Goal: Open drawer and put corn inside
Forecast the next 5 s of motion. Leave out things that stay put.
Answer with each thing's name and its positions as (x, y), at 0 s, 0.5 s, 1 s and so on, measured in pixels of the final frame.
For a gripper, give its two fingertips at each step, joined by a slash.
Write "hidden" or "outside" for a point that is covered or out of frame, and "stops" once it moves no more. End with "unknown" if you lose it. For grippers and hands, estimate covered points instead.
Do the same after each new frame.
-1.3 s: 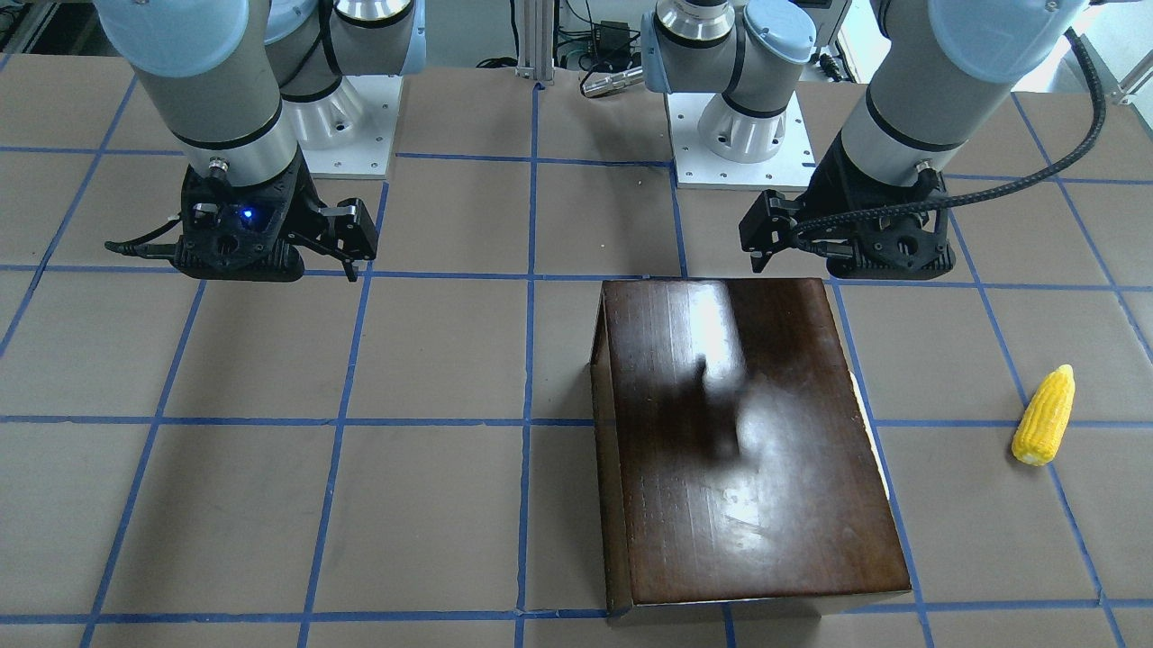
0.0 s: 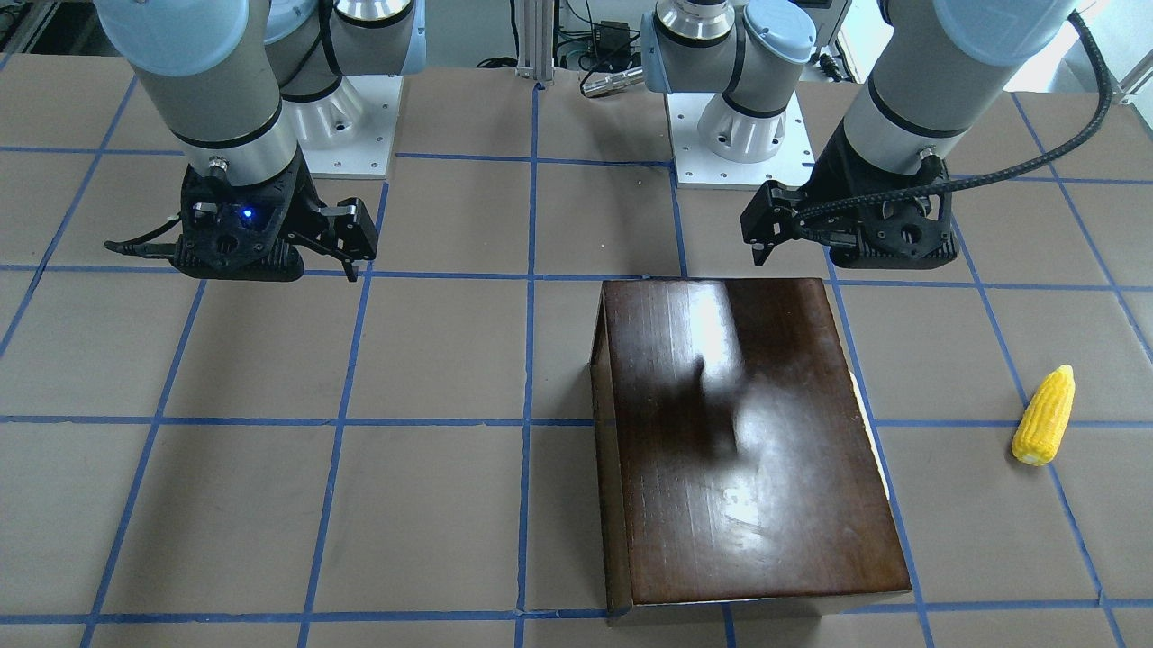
robot's left gripper: (841, 260)/(758, 259) (840, 261)/(757, 261) (840, 261)/(757, 260) (845, 262)/(761, 261) (903, 267)/(821, 273) (995, 286)/(919, 297) (1037, 336)/(961, 338) (1012, 412)/(941, 402) (967, 449)/(904, 436) (935, 451)/(875, 435) (919, 453)/(861, 436)

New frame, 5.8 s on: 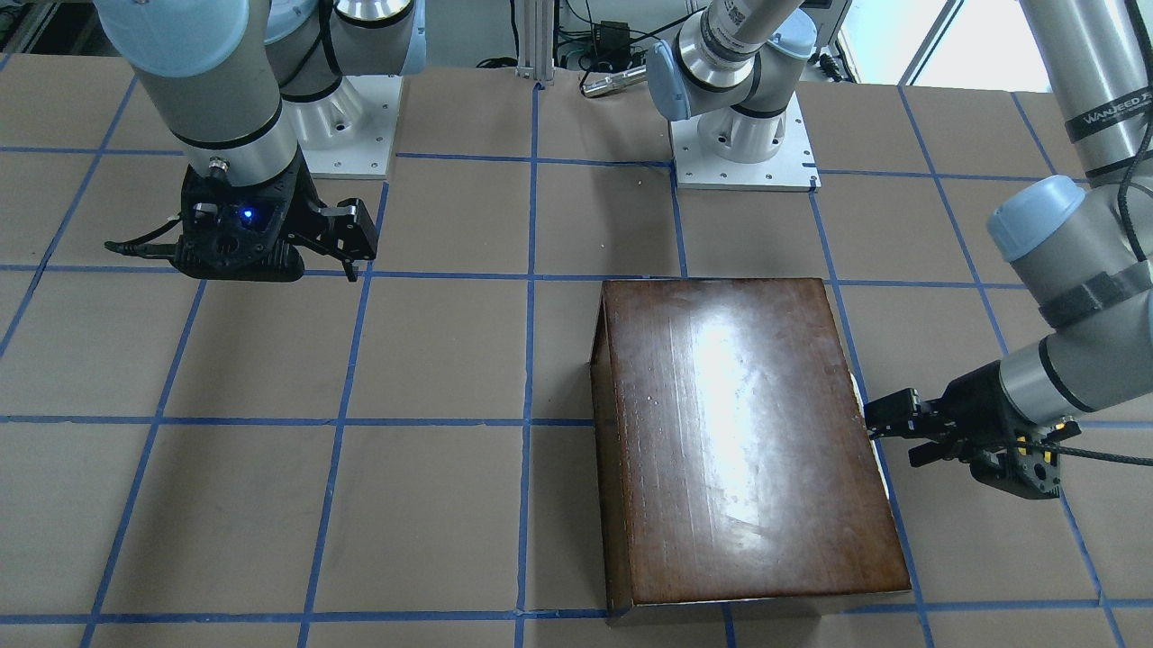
wooden drawer: hidden hidden hidden (874, 436) (885, 437) (894, 438) (900, 439) (914, 441) stops
robot's left gripper: (906, 459)/(851, 440) (917, 461)/(860, 439) (933, 460)/(874, 438) (953, 458)/(894, 435) (970, 460)/(911, 436) (980, 460)/(921, 435) (992, 468)/(932, 441) (1011, 467)/(951, 438) (1018, 464)/(958, 436) (1033, 447)/(970, 417) (1103, 418)/(1031, 390)

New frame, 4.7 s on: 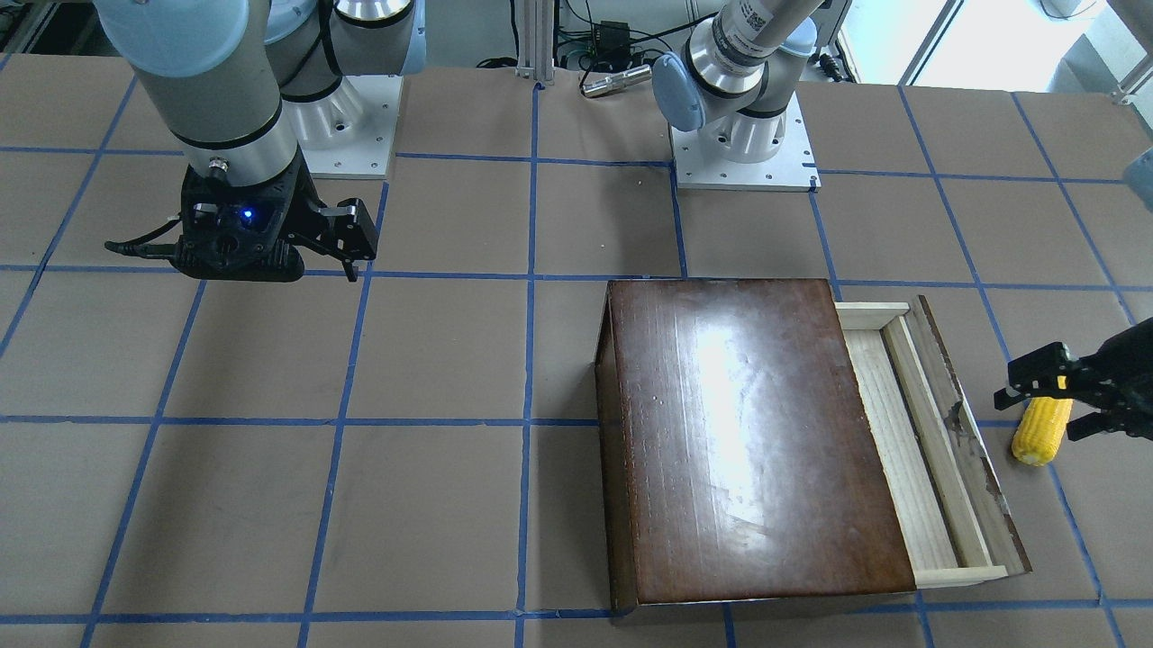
yellow corn cob: (1043, 416) (1043, 416) (1043, 416) (1043, 416) (1043, 416) (1043, 416) (1057, 418) (1076, 420) (1107, 422) (1128, 424) (1060, 429)
robot's left gripper: (1064, 433)/(996, 404) (1126, 405)/(1055, 377) (1113, 403)/(1048, 372) (1082, 411)/(1019, 381) (1085, 421)/(1024, 389) (1078, 425)/(1019, 393) (1064, 423)/(1022, 398) (1094, 422)/(1068, 409) (1132, 424)/(1109, 415) (1134, 418)/(1110, 412) (1061, 411)/(1039, 409)

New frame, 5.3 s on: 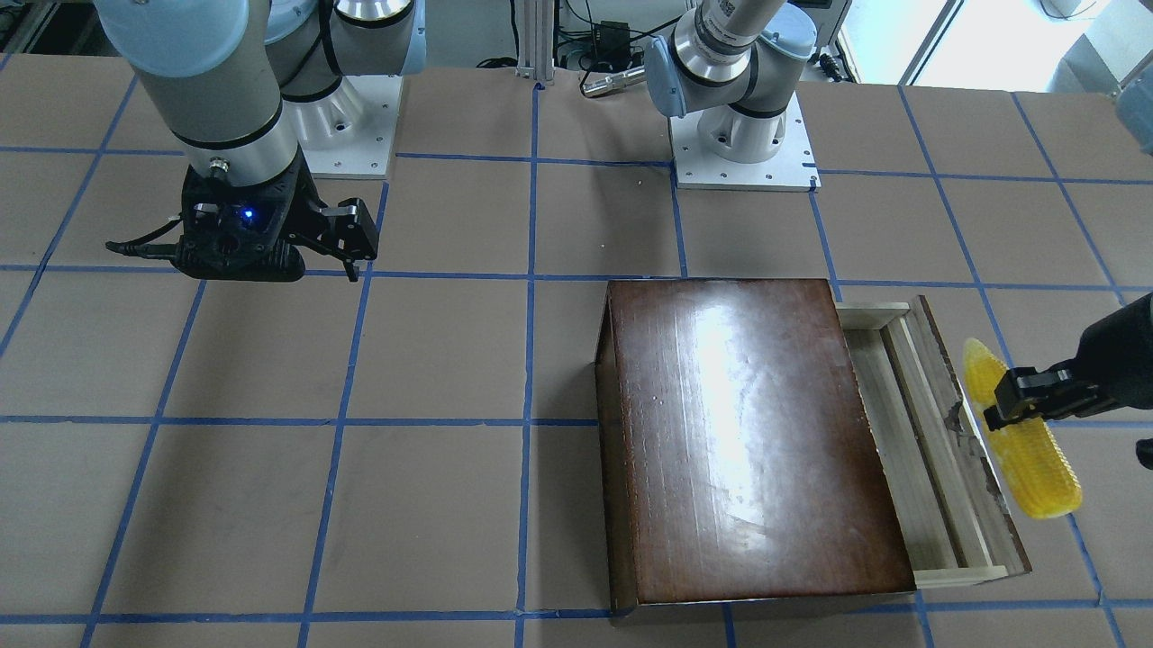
yellow corn cob: (1021, 432) (967, 435) (930, 438) (926, 441) stops
robot's left gripper: (1008, 422)/(987, 422) (940, 429)/(921, 430) (918, 431)/(900, 431) (921, 440)/(896, 441) (957, 436)/(888, 438) (1003, 401)/(927, 405) (963, 342)/(874, 346) (883, 310)/(794, 315) (845, 283)/(758, 286) (831, 264)/(747, 267) (828, 270)/(745, 272)

